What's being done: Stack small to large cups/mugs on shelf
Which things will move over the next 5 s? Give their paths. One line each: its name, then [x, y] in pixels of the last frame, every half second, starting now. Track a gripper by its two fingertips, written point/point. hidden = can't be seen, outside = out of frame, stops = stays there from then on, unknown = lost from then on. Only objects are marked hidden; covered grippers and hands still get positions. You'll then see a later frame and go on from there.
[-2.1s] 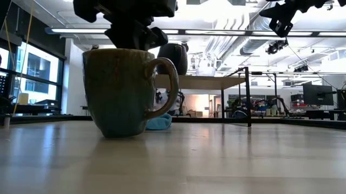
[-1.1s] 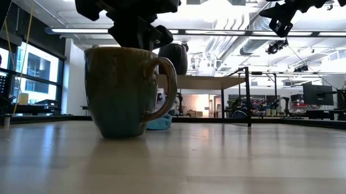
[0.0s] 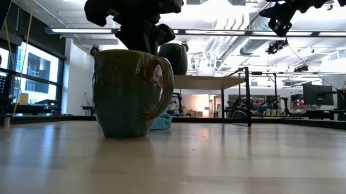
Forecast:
green and brown ceramic mug: [129, 92] [124, 90] [120, 89] [120, 89] [120, 89] [118, 89] [119, 89] [122, 89] [124, 89] [122, 90] [119, 91]
robot's left gripper: [161, 63]/[159, 63] [159, 60]/[156, 59] [157, 58]/[154, 56] [161, 62]/[151, 56] [140, 67]/[135, 55] [124, 66]/[135, 53] [101, 63]/[119, 54] [96, 57]/[118, 48] [102, 55]/[109, 52] [114, 58]/[117, 56] [116, 65]/[116, 65]
robot's right gripper: [266, 2]/[260, 14] [267, 3]/[261, 15] [267, 3]/[261, 15] [267, 3]/[261, 15] [267, 3]/[261, 15] [268, 2]/[262, 14] [272, 2]/[264, 14] [273, 2]/[265, 13] outside/[267, 11] stops

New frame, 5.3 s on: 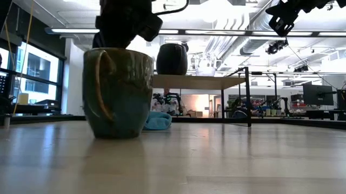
green and brown ceramic mug: [118, 92] [119, 93] [114, 94] [113, 94] [113, 94] [112, 92] [114, 83] [137, 43] [148, 32] [152, 24] [143, 25]
robot's left gripper: [125, 69]/[125, 69] [129, 75]/[131, 74] [130, 74]/[132, 72] [118, 74]/[121, 72] [133, 74]/[134, 72] [132, 87]/[131, 87] [123, 83]/[123, 82] [141, 48]/[141, 47] [153, 25]/[154, 24] [151, 30]/[152, 29] [143, 28]/[143, 27]
robot's right gripper: outside/[267, 11] outside/[267, 12] [272, 1]/[265, 14] [272, 1]/[265, 14] [272, 1]/[265, 14] [272, 2]/[266, 15] [271, 2]/[264, 15] [271, 2]/[264, 15] [271, 2]/[265, 15] [268, 5]/[262, 17] [266, 7]/[261, 19]

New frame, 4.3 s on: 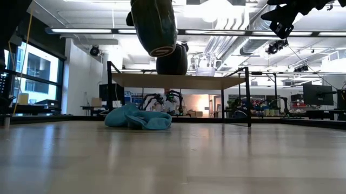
green and brown ceramic mug: [155, 25] [146, 23] [138, 35] [132, 47] [130, 51] [131, 55] [131, 56] [131, 56] [132, 56] [133, 57] [134, 57]
robot's left gripper: [153, 30]/[153, 29] [145, 26]/[145, 26] [138, 34]/[139, 34] [132, 45]/[132, 45] [130, 48]/[130, 48] [131, 52]/[131, 52] [131, 53]/[132, 53] [131, 53]/[132, 53] [132, 53]/[132, 53] [133, 53]/[133, 53] [130, 54]/[132, 53]
robot's right gripper: [268, 5]/[262, 17] [266, 7]/[261, 19] [266, 7]/[261, 19] [263, 10]/[259, 21] stops

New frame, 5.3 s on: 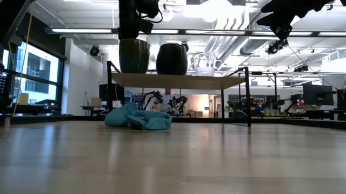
robot's left gripper: [130, 54]/[131, 53] [134, 53]/[134, 53] [135, 53]/[134, 53] [137, 53]/[136, 53] [138, 53]/[138, 53] [139, 53]/[139, 52] [137, 57]/[138, 57] [136, 58]/[137, 58] [139, 55]/[141, 54] [138, 52]/[139, 51] [137, 52]/[139, 51]

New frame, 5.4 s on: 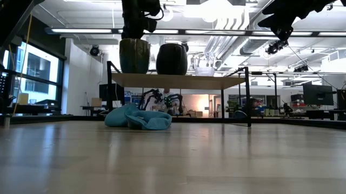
robot's left gripper: [137, 52]/[138, 51] [138, 52]/[139, 51] [139, 52]/[140, 51] [137, 52]/[138, 51] [137, 52]/[138, 51] [137, 52]/[137, 51] [136, 50]/[136, 50] [140, 29]/[141, 28] [126, 0]/outside outside outside
robot's right gripper: [263, 14]/[259, 24] [263, 14]/[259, 24] [263, 14]/[259, 24] [263, 14]/[259, 24] [263, 14]/[259, 24] [263, 14]/[259, 24] [263, 14]/[259, 24] [260, 20]/[257, 29] [257, 15]/[253, 25] outside/[244, 5] outside

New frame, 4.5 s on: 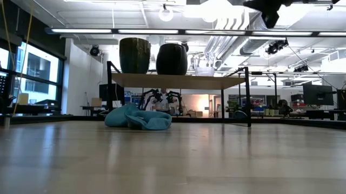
robot's right gripper: outside/[244, 5] outside outside outside outside outside outside outside outside outside outside

